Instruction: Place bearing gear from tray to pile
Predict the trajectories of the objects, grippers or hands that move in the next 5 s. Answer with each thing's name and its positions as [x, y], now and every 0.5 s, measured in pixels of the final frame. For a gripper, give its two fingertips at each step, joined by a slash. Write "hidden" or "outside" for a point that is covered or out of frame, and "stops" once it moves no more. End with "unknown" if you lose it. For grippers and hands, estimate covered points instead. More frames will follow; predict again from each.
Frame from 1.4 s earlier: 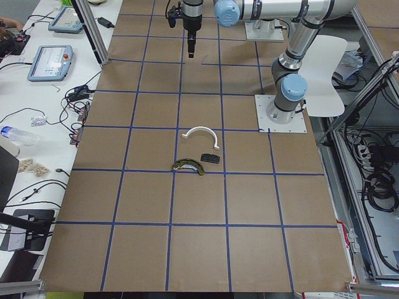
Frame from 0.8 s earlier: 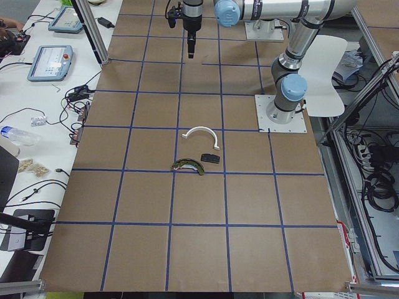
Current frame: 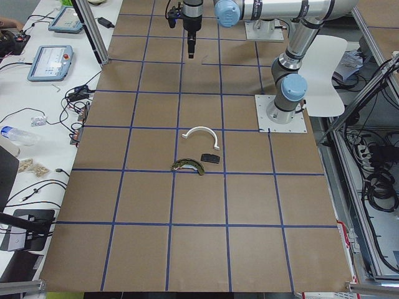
robot's left gripper: [191, 59]/[192, 47] [191, 59]/[191, 47] [190, 61]/[191, 49] [190, 62]/[190, 50] [189, 62]/[190, 50] [189, 60]/[190, 46] [189, 68]/[189, 55] [187, 69]/[188, 56] [184, 68]/[186, 56] [181, 69]/[184, 59] [179, 72]/[182, 61]
robot's right gripper: outside outside outside [181, 12]/[179, 10] [180, 46]/[178, 44] [186, 63]/[184, 60] [186, 61]/[181, 53] [182, 27]/[177, 20] outside outside outside

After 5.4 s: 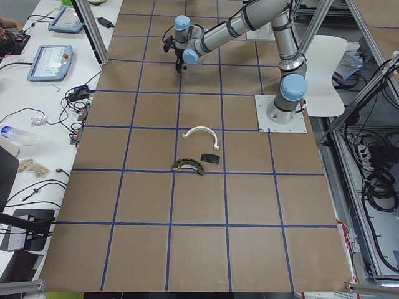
small black bearing gear: [185, 67] [185, 67] [185, 67] [185, 67] [185, 67] [176, 77] [166, 89] [172, 118] [178, 130] [184, 137] [188, 143]
robot's left gripper: [179, 73]/[183, 63] [182, 72]/[185, 63] [183, 72]/[185, 65] [185, 71]/[187, 67] [185, 69]/[186, 67] [178, 69]/[179, 67] [166, 88]/[168, 85] [172, 120]/[173, 116] [183, 140]/[184, 136] [186, 144]/[187, 140] [190, 144]/[191, 140]
robot's right gripper: outside outside outside outside outside outside outside outside outside [179, 4]/[179, 2] [186, 34]/[187, 32]

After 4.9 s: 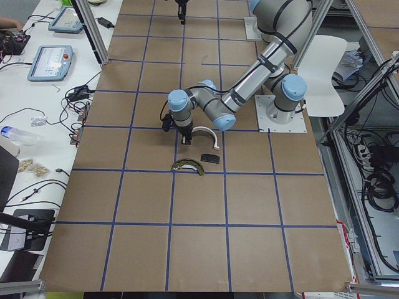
small black bearing gear: [183, 23] [185, 39] [187, 55] [188, 63] hidden [188, 63] stops
robot's left gripper: [189, 144]/[190, 140] [191, 144]/[192, 140] [192, 146]/[193, 141] [184, 146]/[187, 132] [170, 120]/[173, 107] [170, 83]/[173, 72] [179, 65]/[182, 55] [184, 64]/[188, 54] [185, 67]/[188, 57] [186, 69]/[190, 60] [187, 69]/[189, 62]
robot's right gripper: [184, 25]/[185, 23] [188, 50]/[189, 48] [189, 59]/[189, 56] [183, 56]/[184, 47] [174, 19]/[177, 10] outside outside outside stops

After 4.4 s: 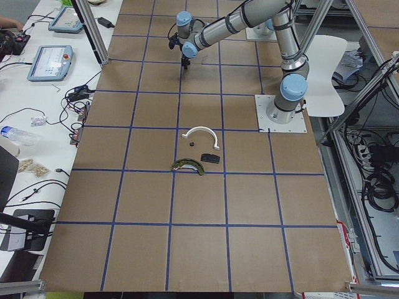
small black bearing gear: [188, 63] [187, 63] [186, 64] [181, 70] [171, 81] [166, 101] [169, 122] [176, 136] [183, 149] [186, 150] [189, 149]
robot's left gripper: [186, 69]/[190, 59] [187, 69]/[189, 62] [187, 67]/[189, 64] [184, 68]/[186, 64] [174, 79]/[175, 76] [169, 102]/[171, 98] [174, 129]/[176, 124] [181, 143]/[182, 138] [187, 148]/[189, 143] [189, 150]/[191, 145] [189, 151]/[190, 145]

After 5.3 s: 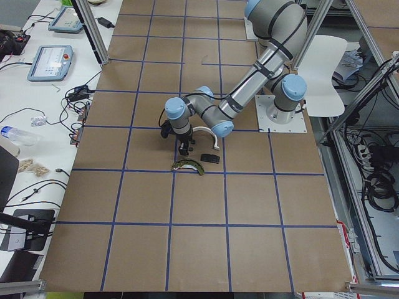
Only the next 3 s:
robot's left gripper: [187, 154]/[191, 142] [183, 149]/[187, 136] [180, 117]/[181, 102] [186, 69]/[185, 56] [196, 53]/[195, 40] [199, 57]/[198, 43] [201, 58]/[200, 45]

